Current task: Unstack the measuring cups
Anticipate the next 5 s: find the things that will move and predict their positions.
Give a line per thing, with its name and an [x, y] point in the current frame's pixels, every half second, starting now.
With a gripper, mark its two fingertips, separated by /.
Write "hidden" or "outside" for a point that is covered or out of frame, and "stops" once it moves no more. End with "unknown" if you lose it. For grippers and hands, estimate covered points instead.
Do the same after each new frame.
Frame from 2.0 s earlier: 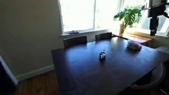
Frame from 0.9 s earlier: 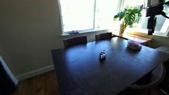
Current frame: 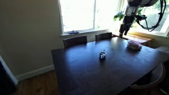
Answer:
gripper: [125, 35]/[121, 37] [122, 38]/[118, 40] [119, 41]/[114, 43] [116, 46]/[110, 48] [114, 50]/[108, 51] [111, 51]/[105, 53] [113, 54]/[107, 55] [110, 53]/[105, 55] [110, 55]/[105, 57] [111, 52]/[106, 54] [111, 50]/[106, 52]

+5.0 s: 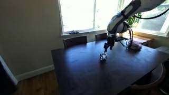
smallest metal measuring cup: [103, 56] [103, 56] [103, 56] [103, 56] [103, 56] [104, 56] [105, 57] [106, 58] stops
small metal measuring cup: [103, 57] [103, 57] [103, 57] [103, 57] [103, 57] [103, 57] [105, 58] [106, 58] stops
medium metal measuring cup: [103, 57] [103, 57] [103, 57] [103, 57] [103, 57] [103, 57] [105, 58] [106, 59] stops
large metal measuring cup: [103, 57] [103, 57] [103, 57] [103, 57] [103, 57] [103, 57] [105, 58] [106, 58] stops
gripper: [111, 50]/[106, 52] [111, 50]/[106, 52] [109, 50]/[105, 52] [108, 51]/[103, 53] [107, 53]/[103, 56] [108, 55]/[105, 57] [110, 55]/[107, 58] [111, 55]/[108, 59] [111, 52]/[107, 55] [111, 53]/[106, 55] [110, 53]/[106, 55]

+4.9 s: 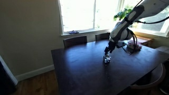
gripper: [110, 53]/[106, 55] [109, 56]/[104, 57] [108, 58]/[103, 59] [107, 59]/[104, 60] [105, 59]/[104, 59] [104, 58]/[103, 59] [104, 58]/[103, 58] [103, 55]/[102, 56] [103, 55]/[102, 55] [105, 56]/[102, 57] [108, 54]/[103, 55]

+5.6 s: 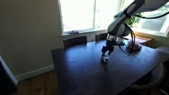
smallest metal measuring cup: [106, 58] [106, 58] [106, 58] [105, 57] [101, 57] [100, 56] [100, 56] [100, 54] [101, 51] [103, 50] [105, 52]
small metal measuring cup: [105, 58] [105, 58] [105, 58] [105, 58] [101, 57] stops
medium metal measuring cup: [105, 59] [105, 59] [105, 59] [104, 58] [100, 58] stops
large metal measuring cup: [105, 58] [105, 58] [105, 58] [104, 58] [100, 58] [98, 57] stops
gripper: [109, 55]/[103, 56] [109, 55]/[104, 56] [112, 57]/[106, 58] [108, 59]/[103, 59] [104, 59]/[102, 59] [104, 58]/[102, 58] [104, 58]/[102, 58] [103, 56]/[102, 56] [104, 53]/[103, 53] [108, 50]/[107, 50] [113, 52]/[113, 52]

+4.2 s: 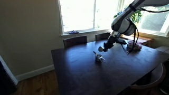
smallest metal measuring cup: [102, 49] [104, 51] [106, 53] [107, 54] stops
gripper: [105, 52]/[104, 52] [111, 50]/[110, 50] [113, 55]/[112, 54] [108, 57]/[108, 56] [109, 57]/[106, 55] [110, 56]/[105, 54] [108, 54]/[103, 52] [105, 56]/[100, 55] [105, 58]/[100, 58] [106, 58]/[101, 58] [104, 60]/[101, 60]

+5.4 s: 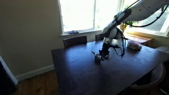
small metal measuring cup: [99, 56] [99, 56] [100, 56] [101, 54] [103, 50] [107, 51] [111, 53] [112, 54] stops
gripper: [103, 59]/[102, 59] [103, 59]/[102, 59] [104, 59]/[102, 59] [105, 57]/[103, 57] [108, 53]/[106, 53] [113, 52]/[111, 52] [115, 55]/[113, 55] [115, 57]/[113, 57] [114, 58]/[112, 58] [114, 57]/[111, 56] [113, 55]/[107, 53]

